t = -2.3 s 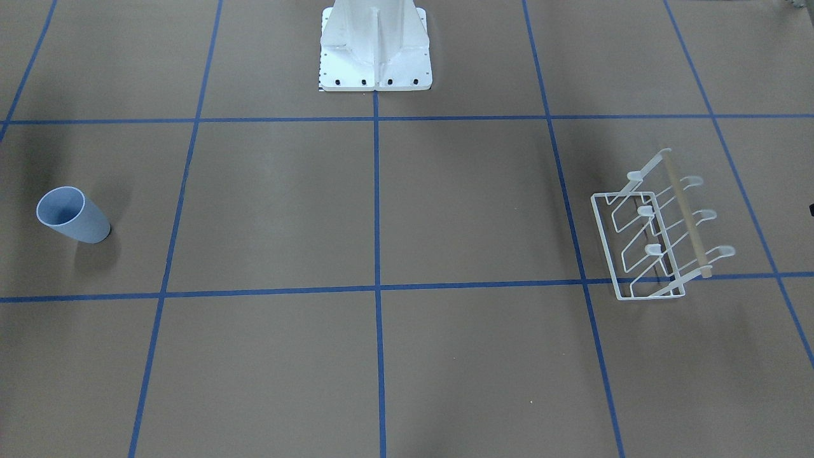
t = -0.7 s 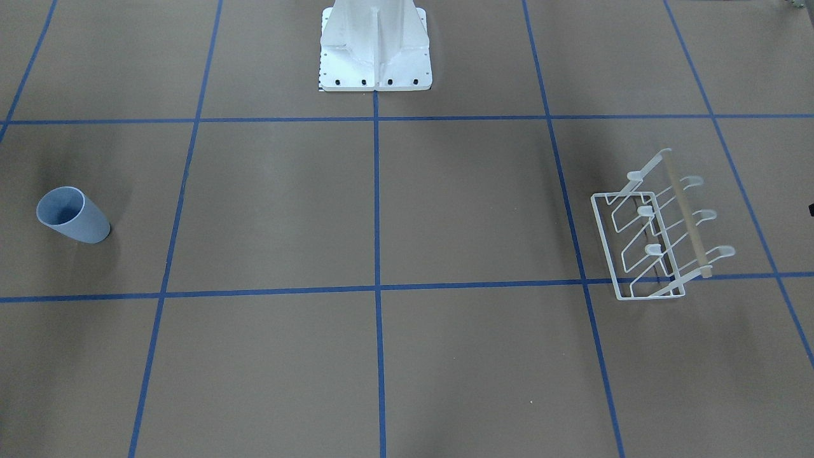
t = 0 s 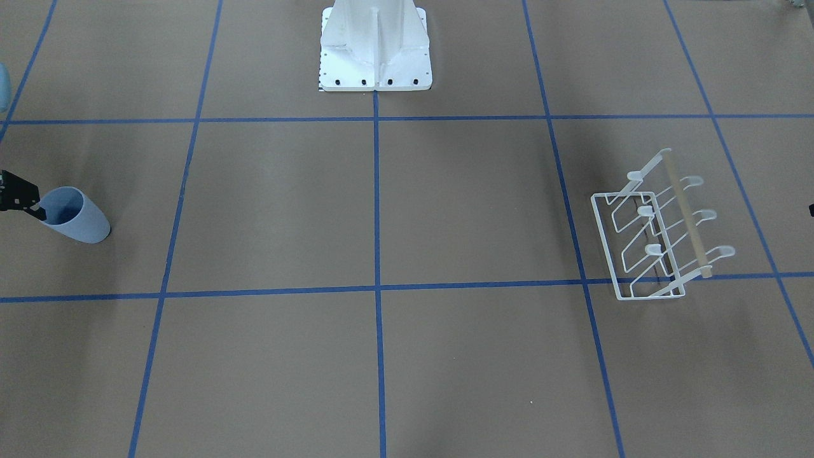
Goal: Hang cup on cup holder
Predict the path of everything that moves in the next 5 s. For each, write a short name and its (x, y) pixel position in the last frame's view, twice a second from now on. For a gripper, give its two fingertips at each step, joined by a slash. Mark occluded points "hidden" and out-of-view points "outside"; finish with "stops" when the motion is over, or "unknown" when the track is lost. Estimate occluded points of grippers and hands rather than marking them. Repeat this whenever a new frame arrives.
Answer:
light blue cup: (74, 215) (74, 215) (74, 215) (80, 210) (96, 197) (117, 185) (196, 173) (254, 148) (280, 107) (305, 66) (316, 43)
robot's left gripper: outside outside outside outside outside/(813, 213) outside/(812, 212) outside/(808, 221) outside/(790, 227) (763, 213)/(733, 192) (696, 184)/(681, 157) (618, 151)/(609, 118)
robot's right gripper: (44, 218)/outside (72, 211)/(23, 234) (80, 208)/(36, 229) (76, 207)/(41, 224) (57, 210)/(54, 211) (90, 193)/(87, 194) (171, 181)/(169, 182) (232, 156)/(230, 157) (278, 119)/(277, 121) (292, 83)/(291, 86) (297, 52)/(296, 55)

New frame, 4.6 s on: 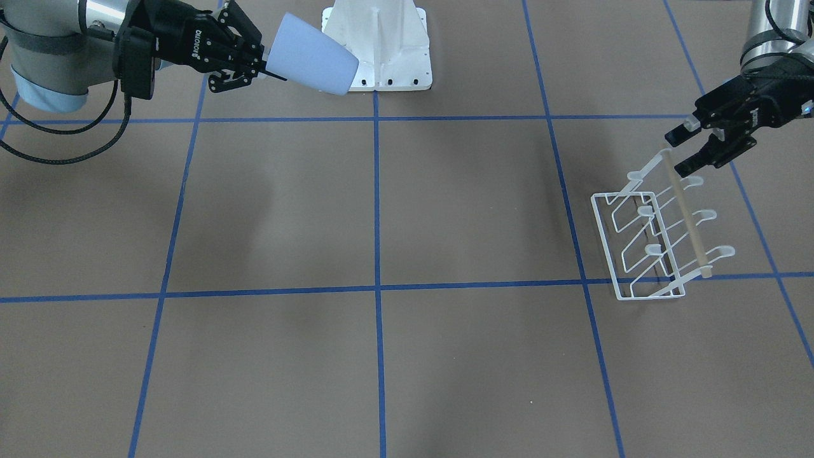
light blue cup: (312, 55) (318, 38) (324, 21) (330, 6) (333, 3) stops
robot's left gripper: (677, 175)/(667, 146) (593, 141)/(585, 108) (507, 111)/(500, 73) (439, 82)/(438, 39) (398, 48)/(401, 0) (382, 37)/outside (373, 29)/outside (365, 20)/outside (362, 18)/outside (359, 13)/outside (359, 8)/outside
robot's right gripper: (292, 73)/(291, 76) (301, 45)/(301, 48) (314, 30)/(314, 33) (316, 17)/(316, 21) (320, 9)/(320, 13) (322, 7)/(322, 11) (323, 7)/(323, 10) (324, 7)/(324, 10) (323, 7)/(324, 11) (323, 9)/(323, 12) (323, 7)/(324, 20)

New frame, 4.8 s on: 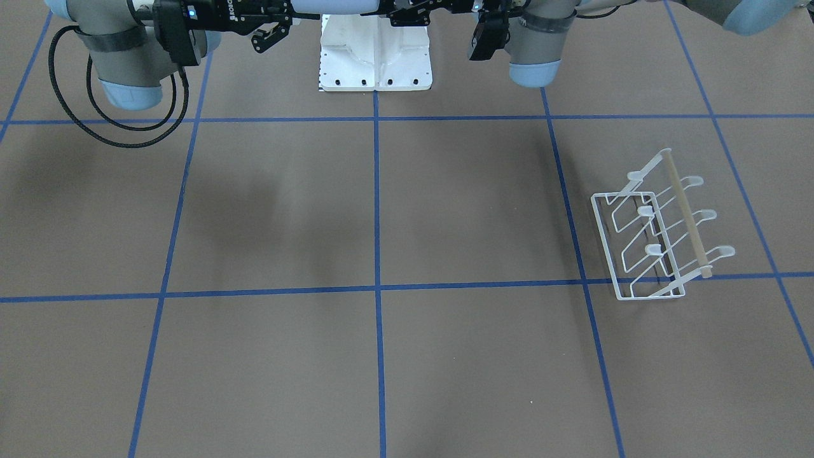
light blue cup: (336, 1) (338, 3) (340, 4) (347, 19) (381, 55) (451, 82) (538, 105) (595, 140) (633, 183) (671, 226) (677, 241)
robot's left gripper: (358, 9)/outside (359, 8)/outside (362, 13)/outside (371, 34)/(367, 2) (411, 68)/(392, 40) (483, 71)/(449, 52) (572, 93)/(531, 85) (651, 119)/(605, 117) (701, 185)/(654, 185) (718, 223)/(672, 223) (714, 239)/(670, 239)
robot's right gripper: (323, 10)/(324, 13) outside/(321, 34) (293, 2)/(294, 64) (216, 108)/(208, 160) (134, 210)/(101, 245) (42, 277)/outside outside outside outside outside outside

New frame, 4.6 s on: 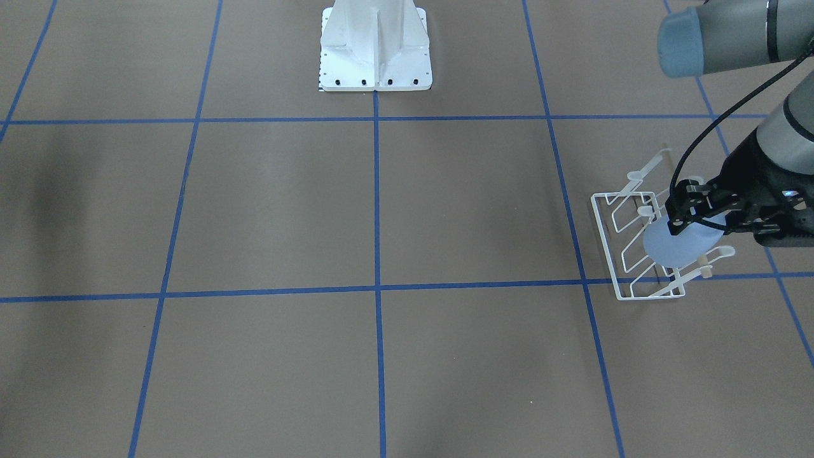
light blue cup: (682, 238) (675, 243) (669, 248) (661, 253) (643, 264) (635, 262) stops
robot's left gripper: (718, 229)/(673, 229) (713, 242)/(669, 242) (708, 248)/(665, 247) (697, 247)/(656, 246) (702, 248)/(648, 244) (732, 242)/(676, 239) outside/(791, 214) outside outside stops

